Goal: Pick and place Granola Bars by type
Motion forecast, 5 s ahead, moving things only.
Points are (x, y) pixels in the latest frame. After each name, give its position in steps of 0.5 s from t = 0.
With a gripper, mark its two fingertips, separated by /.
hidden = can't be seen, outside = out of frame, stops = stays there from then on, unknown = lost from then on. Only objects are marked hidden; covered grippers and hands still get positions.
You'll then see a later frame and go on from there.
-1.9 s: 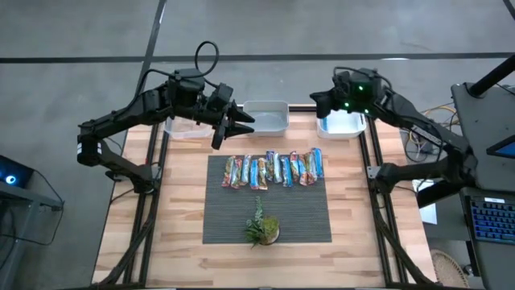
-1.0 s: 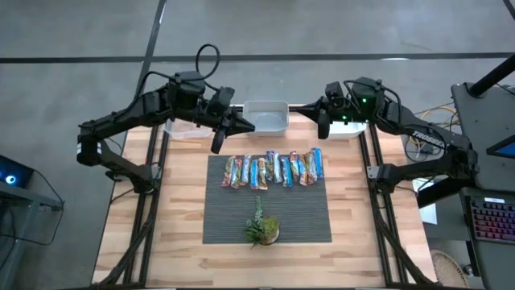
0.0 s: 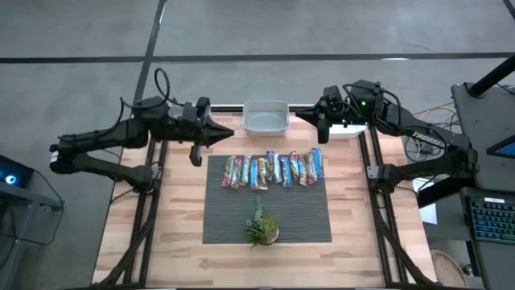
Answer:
robot's left gripper: (235, 133)/(235, 133) (233, 140)/(233, 140) (225, 138)/(225, 138) (225, 140)/(225, 140) (230, 151)/(230, 151) (230, 153)/(230, 153) (219, 149)/(219, 149) (215, 141)/(215, 141) (214, 131)/(216, 134) (227, 134)/(230, 139) (219, 148)/(226, 148)
robot's right gripper: (295, 115)/(295, 115) (293, 126)/(293, 126) (302, 129)/(302, 129) (304, 131)/(304, 131) stops

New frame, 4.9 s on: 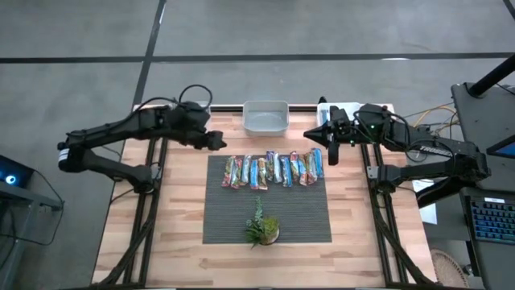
robot's left gripper: (218, 145)/(225, 146) (218, 160)/(227, 161) (220, 163)/(229, 164) (224, 165)/(233, 167) (224, 164)/(233, 166) (223, 166)/(231, 168) (224, 167)/(233, 169) (224, 169)/(232, 171) (225, 170)/(231, 172) (226, 171)/(229, 171) (227, 166)/(230, 166)

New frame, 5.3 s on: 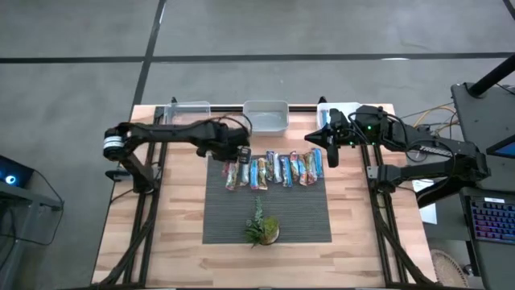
red granola bar: (226, 162) (223, 133) (216, 113) (210, 105) (204, 98) (200, 103) (199, 109) (199, 114) (199, 118) (202, 119) (204, 119)
robot's left gripper: (229, 157)/(232, 158) (224, 123)/(227, 124) (217, 105)/(220, 105) (204, 94)/(208, 93) (203, 95)/(206, 94) (201, 103)/(204, 102) (199, 109)/(202, 109) (200, 113)/(203, 113) (198, 121)/(201, 121) (201, 117)/(204, 117) (202, 116)/(205, 116)

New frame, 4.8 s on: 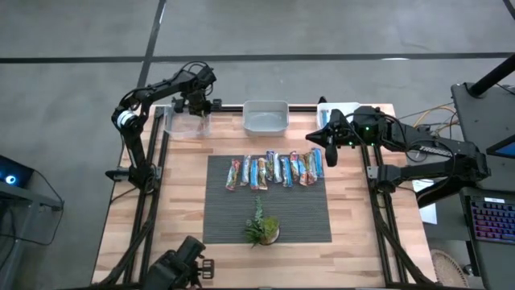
robot's left gripper: (202, 116)/(205, 116) (201, 117)/(204, 117) (203, 112)/(206, 112) (223, 125)/(223, 125) (243, 143)/(243, 143) (257, 137)/(257, 137) (269, 144)/(269, 144) (269, 145)/(274, 145) (254, 143)/(261, 143) (239, 137)/(247, 138) (237, 152)/(245, 154)

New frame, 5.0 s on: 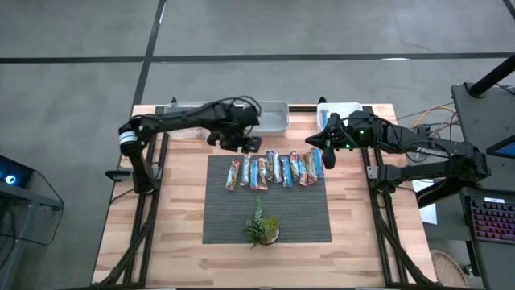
red and green granola bar: (233, 175) (233, 175) (233, 175) (233, 175) (233, 175) (233, 175) (233, 175) (233, 175) (233, 167) (234, 155) (235, 142)
robot's left gripper: (237, 152)/(245, 154) (232, 159)/(240, 161) (228, 163)/(236, 165) (229, 167)/(237, 169) (228, 171)/(236, 173) (229, 173)/(237, 175) (230, 173)/(237, 175) (232, 174)/(235, 175) (233, 174)/(236, 175) (235, 158)/(238, 159) (238, 136)/(241, 137)

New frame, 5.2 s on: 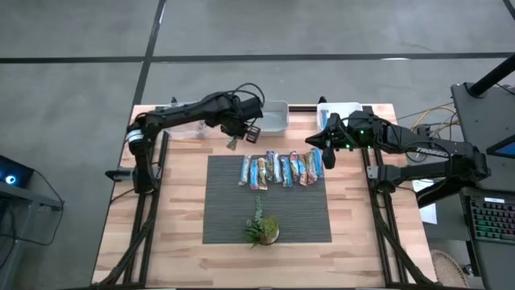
red and green granola bar: (236, 137) (221, 121) (207, 108) (194, 106) (188, 109) (191, 117) stops
robot's left gripper: (235, 131)/(238, 132) (218, 111)/(221, 112) (205, 99)/(208, 100) (187, 93)/(190, 93) (190, 109)/(193, 109) (191, 117)/(194, 118) stops

